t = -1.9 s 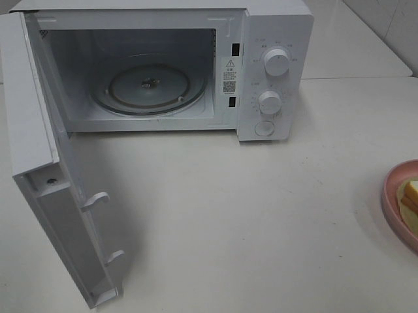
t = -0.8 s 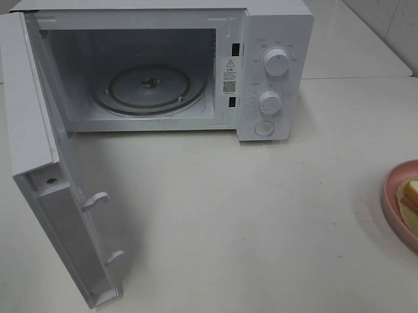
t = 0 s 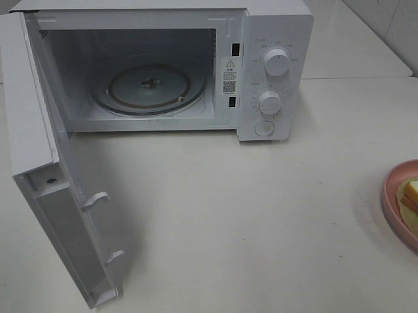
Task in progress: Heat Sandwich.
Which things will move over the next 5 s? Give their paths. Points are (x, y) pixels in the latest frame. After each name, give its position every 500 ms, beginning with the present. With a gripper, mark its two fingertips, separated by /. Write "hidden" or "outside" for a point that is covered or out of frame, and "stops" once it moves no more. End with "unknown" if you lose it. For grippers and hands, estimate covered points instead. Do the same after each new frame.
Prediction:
white microwave door: (52, 145) (52, 145) (52, 145) (52, 145) (52, 145) (76, 135) (99, 126) (120, 110) (131, 92) (132, 86) (133, 81)
black robot gripper: outside outside outside outside outside outside outside (115, 103)/(119, 108) (148, 81)/(152, 85) (165, 70)/(170, 73) (188, 67)/(193, 70)

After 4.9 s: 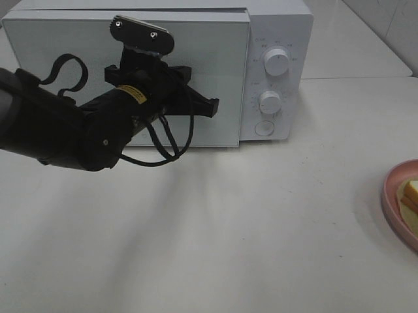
black robot gripper: (185, 68)/(190, 71) (200, 62)/(206, 65) (201, 80)/(206, 84) (225, 147)/(229, 152) (186, 172)/(183, 179) (68, 142)/(64, 151) outside outside outside outside outside

